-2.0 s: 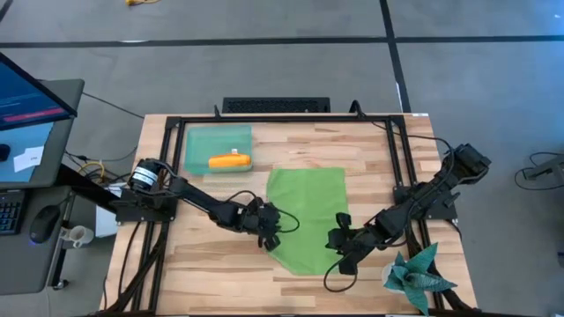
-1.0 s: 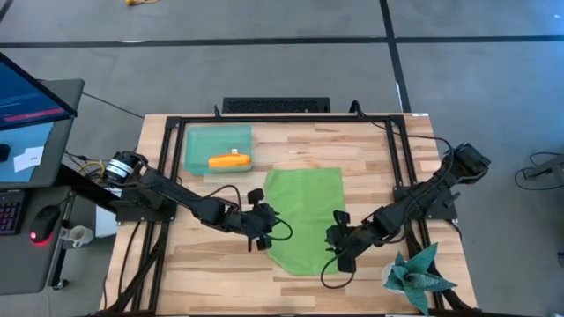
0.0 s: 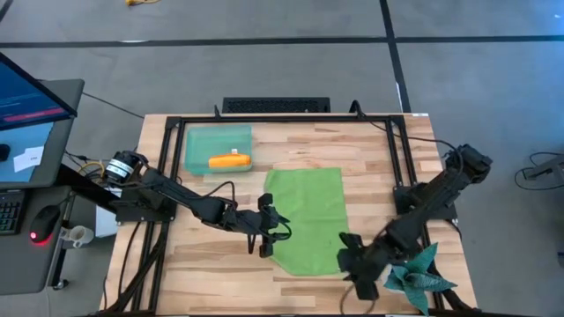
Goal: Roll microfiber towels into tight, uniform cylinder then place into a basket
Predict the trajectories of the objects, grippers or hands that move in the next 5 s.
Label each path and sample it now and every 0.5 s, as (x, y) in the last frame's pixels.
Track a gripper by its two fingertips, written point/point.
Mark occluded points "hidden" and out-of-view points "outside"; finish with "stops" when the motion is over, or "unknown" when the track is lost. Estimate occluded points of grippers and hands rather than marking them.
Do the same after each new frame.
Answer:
robot's left gripper: (290, 222)/(291, 233) (290, 221)/(291, 233) (289, 221)/(290, 232) (288, 221)/(288, 232) (278, 230)/(278, 241) (286, 236)/(286, 248) (298, 240)/(297, 252) (311, 239)/(313, 250) (309, 236)/(311, 247) (308, 236)/(310, 247) (299, 233)/(301, 244)
robot's right gripper: (345, 281)/(343, 272) (352, 280)/(350, 272) (344, 273)/(344, 266) (345, 274)/(344, 261) (333, 256)/(333, 256) (321, 255)/(321, 254) (320, 246)/(320, 246) (317, 239)/(317, 239) (316, 239)/(316, 239) (323, 230)/(323, 230) (328, 223)/(328, 223)

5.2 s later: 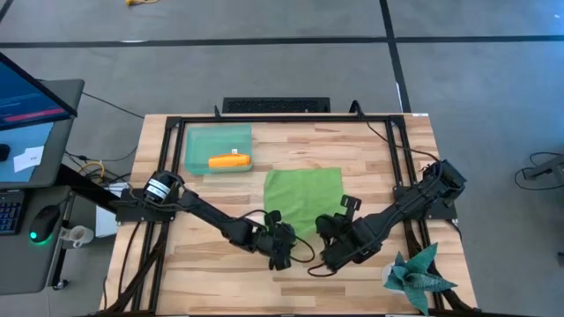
green microfiber towel: (300, 210) (300, 210) (300, 210) (300, 210) (300, 210) (302, 210) (304, 215) (306, 228) (308, 240) (308, 241) (308, 236)
robot's left gripper: (293, 234)/(296, 244) (285, 238)/(286, 249) (280, 254)/(279, 265) (284, 253)/(283, 264) (283, 249)/(283, 259) (286, 255)/(286, 256) (278, 257)/(278, 257) (267, 258)/(267, 258) (257, 281)/(257, 281) (261, 267)/(261, 267) (272, 241)/(272, 241)
robot's right gripper: (332, 220)/(332, 220) (333, 219)/(333, 219) (333, 219)/(333, 219) (333, 218)/(333, 218) (333, 218)/(333, 218) (336, 222)/(337, 222) (346, 242)/(346, 242) (350, 265)/(350, 265) (351, 289)/(351, 288) (351, 288)/(351, 288) (348, 263)/(348, 263)

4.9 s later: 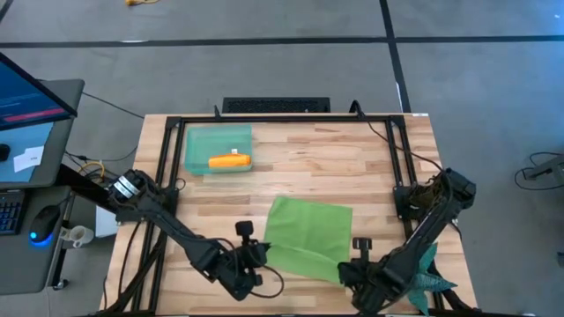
green microfiber towel: (308, 239) (308, 226) (301, 211) (298, 187) (306, 163) (314, 135) (304, 166) (302, 203) (301, 210) stops
robot's left gripper: (271, 245)/(271, 245) (267, 224)/(267, 224) (253, 191)/(253, 191) (245, 159)/(245, 159) (257, 127)/(257, 127) (261, 102)/(261, 102) (255, 151)/(255, 151) (253, 187)/(253, 187) (251, 209)/(251, 209) (247, 215)/(247, 215) (259, 191)/(259, 191)
robot's right gripper: (349, 269)/(349, 268) (347, 238)/(347, 238) (346, 213)/(346, 213) (352, 181)/(353, 181) (363, 142)/(363, 142) (365, 121)/(366, 121) (353, 172)/(353, 172) (348, 217)/(348, 217) (344, 244)/(344, 243) (335, 250)/(335, 250) (338, 224)/(338, 224)

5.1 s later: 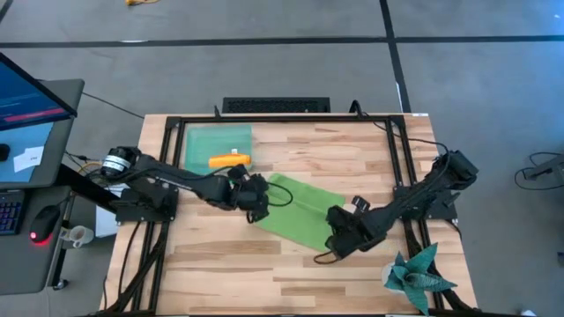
robot's left gripper: (260, 188)/(260, 188) (264, 184)/(264, 184) (264, 180)/(264, 180) (263, 175)/(264, 176) (260, 167)/(263, 172) (261, 169)/(264, 174) (259, 164)/(264, 173) (258, 161)/(265, 173) (257, 162)/(264, 174) (255, 157)/(261, 170) (271, 180)/(276, 192)
robot's right gripper: (338, 221)/(338, 221) (339, 210)/(339, 210) (338, 204)/(338, 204) (338, 203)/(338, 202) (338, 199)/(338, 199) (336, 200)/(337, 199) (335, 202)/(339, 196) (332, 201)/(337, 195) (324, 210)/(328, 204) (330, 215)/(334, 210) (330, 213)/(333, 207)

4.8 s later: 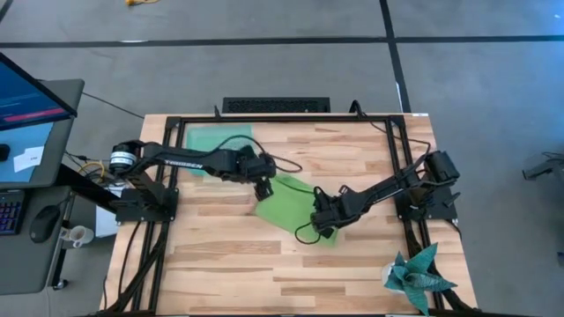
green microfiber towel: (300, 209) (300, 209) (300, 208) (299, 202) (299, 202) (299, 203) (297, 225) (296, 230) stops
robot's left gripper: (260, 166)/(266, 179) (276, 197)/(281, 210) (277, 198)/(280, 210) (289, 191)/(293, 204) (308, 214)/(312, 228) (305, 227)/(307, 241) (290, 253)/(286, 267) (269, 246)/(264, 261) (293, 200)/(297, 214) (294, 191)/(299, 204) (300, 191)/(307, 203)
robot's right gripper: (329, 215)/(332, 209) (333, 208)/(337, 202) (335, 194)/(339, 188) (336, 202)/(339, 195) stops

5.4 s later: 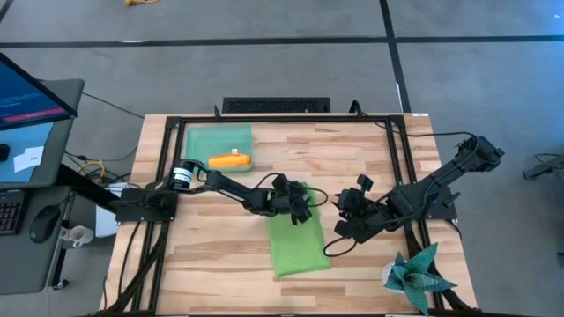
robot's left gripper: (300, 189)/(308, 200) (302, 192)/(308, 204) (273, 201)/(280, 214) (274, 217)/(279, 230) (276, 225)/(278, 240) (276, 229)/(278, 244) (277, 228)/(279, 242) (266, 222)/(268, 236) (269, 241)/(271, 257) (275, 265)/(273, 281) (278, 266)/(273, 282)
robot's right gripper: (332, 203)/(335, 196) (332, 203)/(335, 196) (329, 204)/(332, 197) (314, 198)/(317, 191) (305, 198)/(306, 195) (303, 199)/(303, 198) (311, 197)/(311, 197) (314, 198)/(315, 197) (325, 233)/(325, 231) (323, 273)/(323, 270) (317, 281)/(315, 273)

